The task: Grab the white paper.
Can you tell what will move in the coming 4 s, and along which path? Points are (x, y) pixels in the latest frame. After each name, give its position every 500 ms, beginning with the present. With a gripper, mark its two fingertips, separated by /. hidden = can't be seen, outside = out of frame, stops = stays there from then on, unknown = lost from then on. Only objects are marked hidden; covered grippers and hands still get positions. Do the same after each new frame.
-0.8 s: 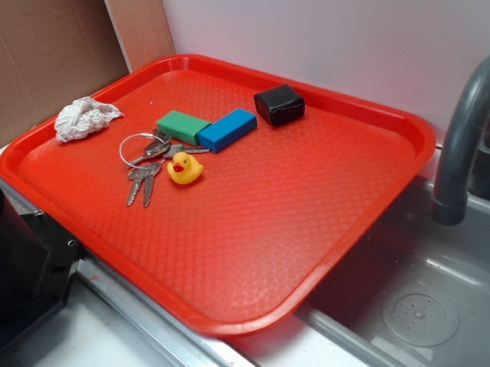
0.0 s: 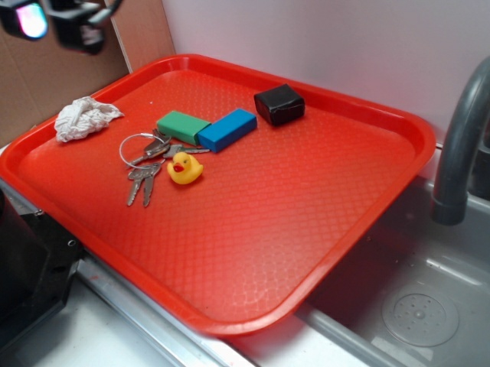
crumpled white paper: (87, 119) (87, 119) (87, 119) (88, 118) (98, 111) (109, 101) (114, 96) (113, 96) (101, 101)
robot's right gripper: (45, 41)/(93, 51) (42, 87)/(102, 82) (39, 87)/(100, 81) (68, 123)/(121, 112) (81, 124)/(131, 114) (96, 115)/(142, 107) (106, 114)/(131, 110) (105, 117)/(120, 116) (101, 121)/(115, 120)

